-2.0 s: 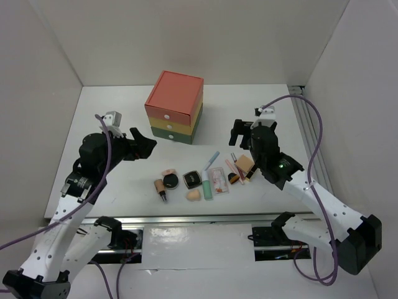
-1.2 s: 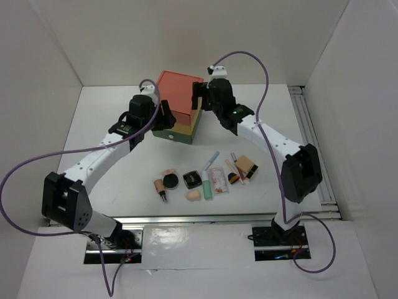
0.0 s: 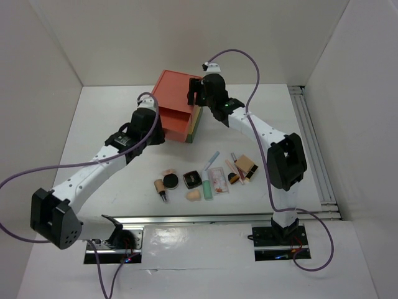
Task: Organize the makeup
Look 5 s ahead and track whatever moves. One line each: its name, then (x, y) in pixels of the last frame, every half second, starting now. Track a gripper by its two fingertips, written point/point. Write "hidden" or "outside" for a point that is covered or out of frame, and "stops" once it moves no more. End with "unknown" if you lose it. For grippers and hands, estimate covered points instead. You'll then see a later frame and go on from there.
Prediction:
red drawer: (168, 118) (164, 126) stops
light blue makeup stick: (211, 161) (211, 161) (211, 161) (211, 161) (210, 162) (207, 157) (193, 129) (164, 121) hidden hidden hidden
robot's left gripper: (159, 134)/(164, 134) (144, 146)/(165, 144) (122, 161)/(144, 155) (117, 170)/(139, 163) (116, 170)/(138, 163) (117, 171)/(139, 163) (116, 171)/(138, 164) (121, 170)/(143, 164) (143, 161)/(163, 158) (202, 158)/(223, 164) (217, 167)/(229, 167)
robot's right gripper: (188, 95)/(204, 94) (190, 94)/(207, 93) (220, 125)/(236, 127) (213, 154)/(223, 155) (210, 157)/(216, 158) (208, 146)/(210, 147) (198, 102)/(200, 101) (157, 128)/(161, 123) (185, 98)/(206, 89) (247, 107)/(268, 113) (267, 118)/(287, 128)

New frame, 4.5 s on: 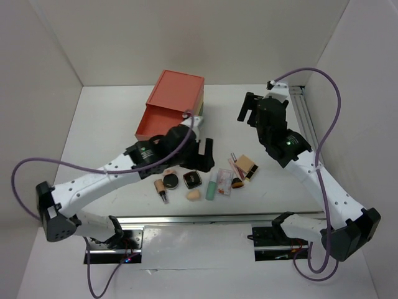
pale pink makeup stick: (236, 171) (236, 171) (236, 171) (236, 171) (236, 171) (236, 171) (237, 170) (237, 170) (236, 169) (234, 157) (203, 126)
robot's left gripper: (193, 157)/(214, 163) (218, 168)/(231, 169) (224, 161)/(233, 159) (224, 164)/(230, 162) (224, 164)/(231, 162) (225, 165)/(232, 163) (227, 165)/(235, 162) (230, 164)/(237, 162) (231, 164)/(234, 163) (227, 157)/(230, 156) (202, 113)/(205, 112)
robot's right gripper: (244, 106)/(266, 111) (266, 117)/(287, 127) (267, 122)/(287, 131) (267, 127)/(287, 136) (266, 129)/(286, 138) (266, 130)/(286, 139) (265, 131)/(285, 139) (265, 132)/(286, 140) (266, 131)/(287, 140) (265, 132)/(285, 140) (262, 132)/(283, 138)

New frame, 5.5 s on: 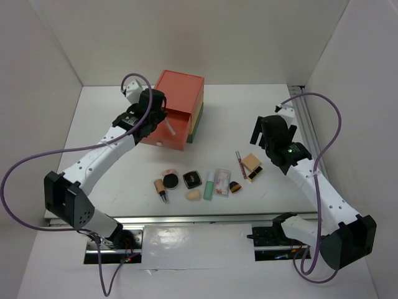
pale pink makeup stick: (167, 123) (164, 131) hidden hidden hidden hidden hidden hidden hidden hidden hidden
red lip pencil with silver cap: (241, 165) (241, 165) (241, 165) (241, 165) (238, 161) (227, 139) (173, 119) (163, 132) (163, 137) stops
tan square compact: (251, 163) (251, 163) (251, 163) hidden hidden (251, 163) (251, 163) (251, 163) (251, 163) (249, 162) (244, 158)
robot's left gripper: (158, 113)/(161, 111) (153, 123)/(168, 111) (159, 120)/(180, 113) (146, 159)/(167, 155) (140, 163)/(161, 156) (138, 163)/(159, 157) (133, 167)/(154, 159) (131, 168)/(152, 159) (133, 166)/(154, 158) (137, 167)/(158, 160) (139, 168)/(160, 161)
robot's right gripper: (258, 135)/(279, 141) (253, 147)/(273, 151) (239, 163)/(254, 163) (235, 171)/(246, 170) (238, 170)/(240, 169) (230, 149)/(232, 149) (176, 117)/(177, 115) (166, 133)/(174, 122) (212, 124)/(235, 121) (252, 172)/(272, 180) (247, 171)/(263, 179)

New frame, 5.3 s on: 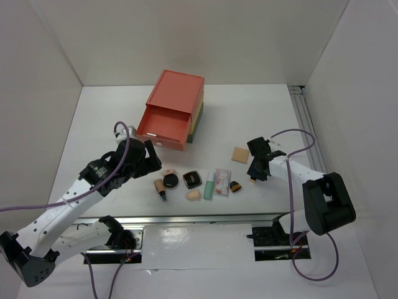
red drawer: (164, 126) (164, 126) (164, 126) (164, 126) (166, 123) (170, 113) (175, 102) (177, 98) stops
red lip pencil with silver cap: (163, 137) (163, 137) (163, 137) (163, 137) (164, 134) (169, 123) hidden hidden hidden hidden hidden
black and gold lipstick: (255, 174) (224, 137) hidden (175, 129) (176, 126) (179, 118) hidden hidden hidden hidden hidden
robot's left gripper: (139, 168)/(160, 162) (139, 170)/(160, 163) (142, 166)/(161, 159) (145, 158)/(162, 151) (150, 149)/(164, 144) (155, 137)/(169, 132) (160, 118)/(176, 113) (158, 126)/(173, 122) (163, 128)/(174, 128) (166, 117)/(174, 118) (168, 118)/(172, 119)
robot's right gripper: (252, 175)/(257, 177) (239, 139)/(245, 140) (167, 129)/(171, 124) (161, 113)/(175, 97) (190, 87)/(203, 75) (187, 84)/(197, 73) (193, 83)/(198, 76) (196, 80)/(201, 75) stops

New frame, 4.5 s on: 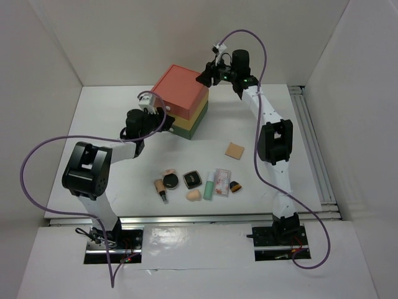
yellow drawer: (178, 110) (174, 115) (169, 123) (166, 127) stops
robot's left gripper: (166, 117)/(174, 118) (168, 119)/(172, 119) (158, 135)/(162, 135) (149, 143)/(166, 144) (141, 150)/(159, 148) (140, 175)/(158, 169) (141, 180)/(159, 175) (142, 181)/(160, 176) (142, 181)/(160, 175) stops
robot's right gripper: (195, 80)/(201, 75) (195, 80)/(201, 75) (196, 80)/(201, 75) (194, 82)/(203, 73) (208, 60)/(225, 53) (220, 143)/(239, 142) (223, 179)/(240, 175) (227, 186)/(243, 184) (230, 188)/(245, 186) (230, 184)/(239, 182) (164, 137)/(171, 133)

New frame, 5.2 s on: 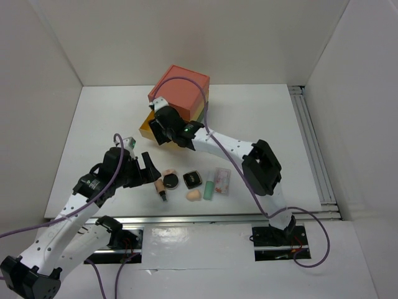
beige makeup sponge: (193, 195) (193, 195) hidden hidden hidden (181, 148) hidden (161, 132) hidden (152, 130) (152, 130)
robot's left gripper: (142, 178)/(160, 174) (146, 174)/(164, 173) (177, 192)/(193, 201) (187, 188)/(201, 197) (194, 192)/(195, 192) (174, 141)/(176, 142) (159, 117)/(170, 116) (152, 123)/(171, 122) (157, 167)/(176, 169) (157, 173)/(176, 176) (160, 170)/(174, 171)
robot's right gripper: (158, 136)/(169, 129) (164, 127)/(182, 117) (221, 133)/(241, 132) (232, 139)/(252, 139) (234, 138)/(254, 139) (235, 138)/(255, 138) (235, 138)/(257, 139) (244, 135)/(263, 139) (220, 145)/(237, 146) stops

